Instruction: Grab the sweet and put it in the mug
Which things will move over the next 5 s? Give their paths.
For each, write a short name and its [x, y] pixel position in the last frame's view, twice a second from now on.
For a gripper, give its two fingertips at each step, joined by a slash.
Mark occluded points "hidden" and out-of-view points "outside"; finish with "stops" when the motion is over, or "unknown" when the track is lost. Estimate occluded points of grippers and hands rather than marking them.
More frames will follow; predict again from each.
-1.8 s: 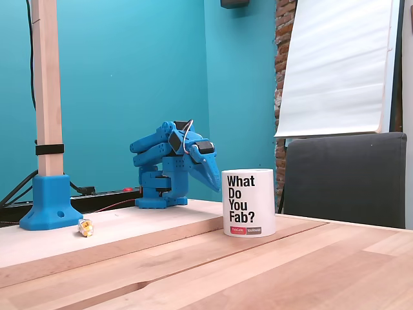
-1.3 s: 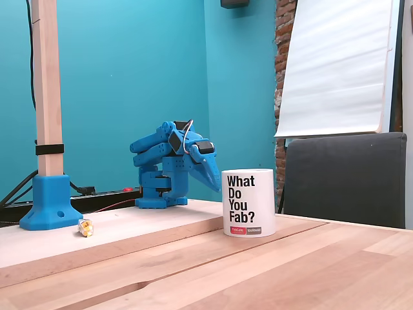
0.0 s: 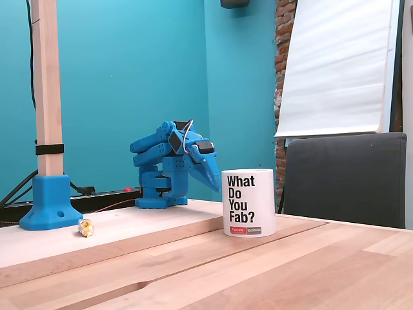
blue robot gripper: [219, 190]/[217, 191] [219, 190]/[217, 191] [219, 190]/[217, 191] [221, 177]/[219, 178] [223, 164]/[221, 165] [224, 141]/[222, 142] [221, 129]/[219, 130] [199, 150]/[198, 150] [167, 154]/[168, 153] [161, 142]/[162, 141] [149, 135]/[150, 134]

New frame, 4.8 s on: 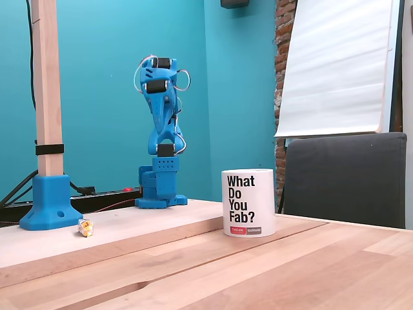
blue robot gripper: [159, 134]/[160, 132] [134, 136]/[136, 136] [128, 147]/[130, 147] [127, 147]/[129, 149] [126, 146]/[129, 147] [126, 144]/[129, 146] [122, 150]/[125, 152] [118, 157]/[121, 159] [114, 163]/[117, 165] [102, 164]/[106, 165] [97, 168]/[101, 170]

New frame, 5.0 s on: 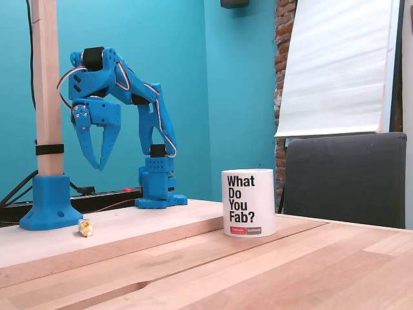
blue robot gripper: [97, 168]/[101, 170] [97, 173]/[101, 175] [95, 178]/[102, 179] [90, 187]/[103, 187] [84, 197]/[105, 194] [57, 198]/[94, 194] [50, 198]/[92, 196] [48, 206]/[93, 202] [51, 210]/[95, 206] [53, 213]/[97, 209] [54, 217]/[97, 213]

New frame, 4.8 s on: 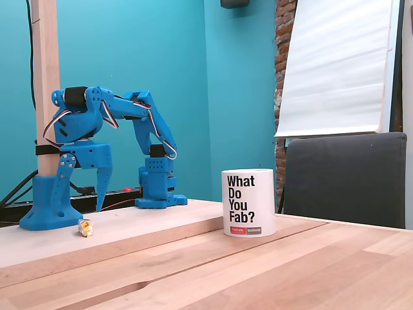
yellow and white wrapped sweet: [85, 227] [85, 227] [85, 227] [85, 227] [85, 227] [85, 227] [85, 227] [85, 227] [86, 227] [86, 226] [97, 193]
blue robot gripper: [55, 215]/[98, 211] [52, 219]/[96, 216] [50, 224]/[94, 220] [54, 223]/[98, 219] [54, 224]/[99, 221] [52, 227]/[97, 224] [53, 230]/[96, 227] [53, 233]/[96, 231] [73, 234]/[95, 231] [79, 232]/[95, 230] [91, 198]/[106, 198]

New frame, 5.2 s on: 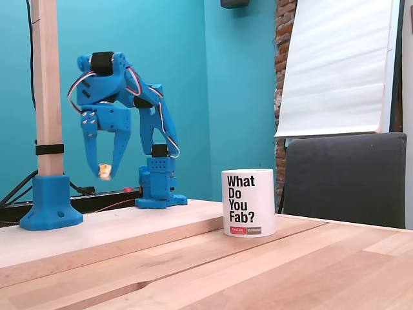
yellow and white wrapped sweet: [105, 172] [165, 129] [204, 132] [231, 132] [233, 132] [236, 132] hidden hidden hidden hidden hidden
blue robot gripper: [98, 176]/[112, 176] [166, 128]/[177, 129] [208, 132]/[215, 131] [237, 132]/[241, 130] [239, 132]/[242, 130] [244, 133]/[245, 131] [246, 134]/[247, 132] [244, 136]/[245, 134] [240, 141]/[240, 139] [230, 148]/[230, 146] [226, 161]/[225, 160]

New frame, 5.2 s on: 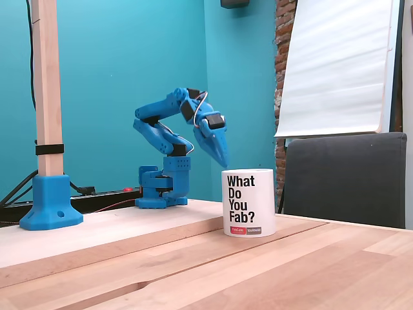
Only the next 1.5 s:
blue robot gripper: [227, 167]/[225, 167] [226, 194]/[224, 195] [232, 189]/[230, 190] [232, 190]/[230, 191]

